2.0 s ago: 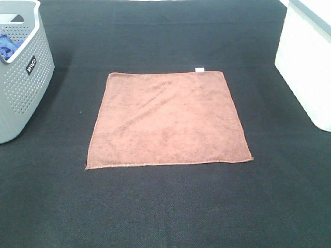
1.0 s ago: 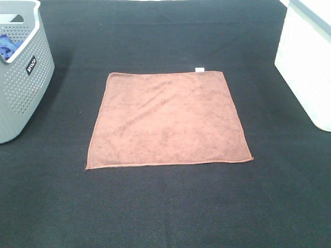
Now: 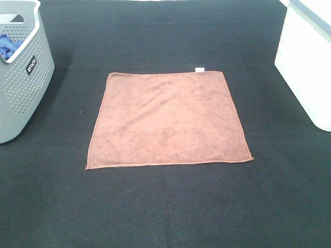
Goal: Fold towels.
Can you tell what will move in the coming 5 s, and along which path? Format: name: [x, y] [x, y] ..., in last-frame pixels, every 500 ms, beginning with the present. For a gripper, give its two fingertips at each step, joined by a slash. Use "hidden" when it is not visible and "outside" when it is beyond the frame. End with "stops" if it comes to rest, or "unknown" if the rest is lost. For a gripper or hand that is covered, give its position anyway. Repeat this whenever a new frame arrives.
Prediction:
left gripper: outside outside outside outside outside outside outside outside outside [58, 131]/[39, 142] [80, 139]/[60, 149]
right gripper: outside outside outside outside outside outside outside outside outside [268, 120]/[312, 132] [251, 124]/[290, 135]

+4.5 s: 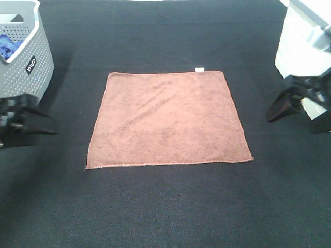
orange towel: [168, 120] [168, 120] [168, 120] [169, 120] [168, 122] [166, 123] [163, 125] [160, 112] [159, 104] stops
left gripper: [58, 131]/[39, 142] [81, 139]/[61, 150] [104, 147]/[83, 157] [116, 144]/[103, 149] [112, 146]/[107, 148] [103, 144]/[101, 146] [95, 139]/[93, 141] [104, 103]/[101, 106] [107, 88]/[105, 90] [114, 85]/[97, 92] [108, 96]/[79, 100]
right gripper: [268, 120]/[312, 132] [250, 124]/[288, 136] [232, 128]/[264, 139] [220, 130]/[245, 137] [223, 138]/[234, 141] [230, 138]/[233, 139] [234, 130]/[237, 131] [222, 99]/[225, 100] [218, 86]/[220, 88] [210, 83]/[231, 90] [210, 86]/[244, 95]

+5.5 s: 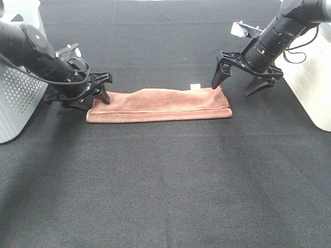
orange towel: [159, 105] [158, 105] [137, 96] [159, 98] [171, 101] stops
left gripper: [109, 103]/[90, 110] [103, 105]/[99, 105] [81, 68]/[78, 71] [144, 59]/[140, 62] [191, 80]/[186, 82] outside outside [149, 5]/[126, 15] [145, 7]/[121, 14] [130, 9]/[105, 10] outside
right gripper: [213, 88]/[247, 95] [214, 88]/[247, 96] [214, 89]/[247, 97] [214, 92]/[248, 99] [213, 94]/[247, 103] [186, 78]/[218, 92] [154, 60]/[185, 78] [154, 68]/[178, 91] [194, 74]/[218, 95] [215, 61]/[245, 78] outside

